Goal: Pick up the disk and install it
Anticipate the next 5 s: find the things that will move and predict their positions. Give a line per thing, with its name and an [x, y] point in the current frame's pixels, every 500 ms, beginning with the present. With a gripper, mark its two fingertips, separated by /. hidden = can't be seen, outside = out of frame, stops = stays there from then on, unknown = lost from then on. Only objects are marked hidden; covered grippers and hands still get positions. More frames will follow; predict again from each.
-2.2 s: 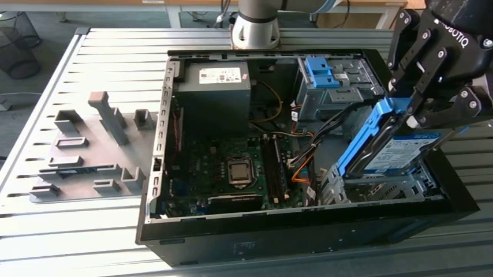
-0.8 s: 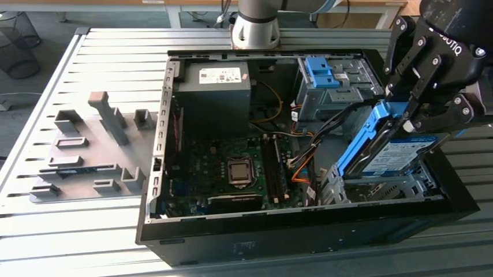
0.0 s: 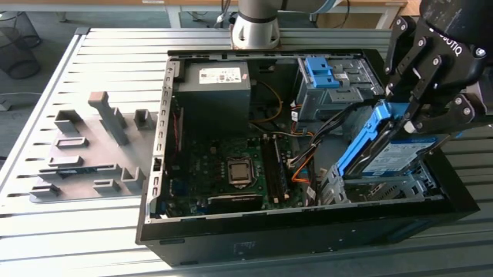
hard disk in blue caddy: [393, 147] [371, 174] [363, 185] stops
gripper: [385, 116]/[394, 135] [381, 115]/[394, 143] [378, 121]/[391, 148] [377, 132]/[384, 149] [377, 144]/[379, 148] [375, 151]/[375, 151] [374, 154]/[374, 154] [371, 157]/[371, 158] [368, 161]/[368, 161] stops

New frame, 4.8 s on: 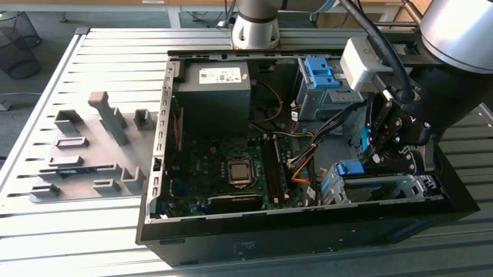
gripper: [367, 162]/[367, 162] [367, 162]/[367, 162] [369, 162]/[369, 162] [383, 161]/[383, 162] [393, 161]/[393, 161] [397, 160]/[397, 160] [397, 155]/[397, 155] [393, 149]/[394, 149] [391, 145]/[391, 145] [388, 138]/[391, 146] [387, 138]/[392, 147]

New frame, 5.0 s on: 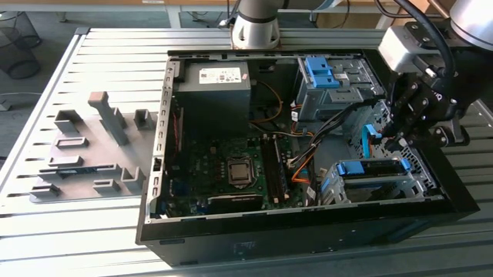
gripper: [387, 138]/[392, 147] [386, 136]/[392, 147] [385, 135]/[391, 147] [385, 136]/[390, 148] [385, 137]/[390, 148] [386, 139]/[387, 143] [386, 137]/[387, 141] [384, 138]/[385, 142] [384, 142]/[386, 146] [385, 147]/[387, 151] [383, 149]/[385, 153]

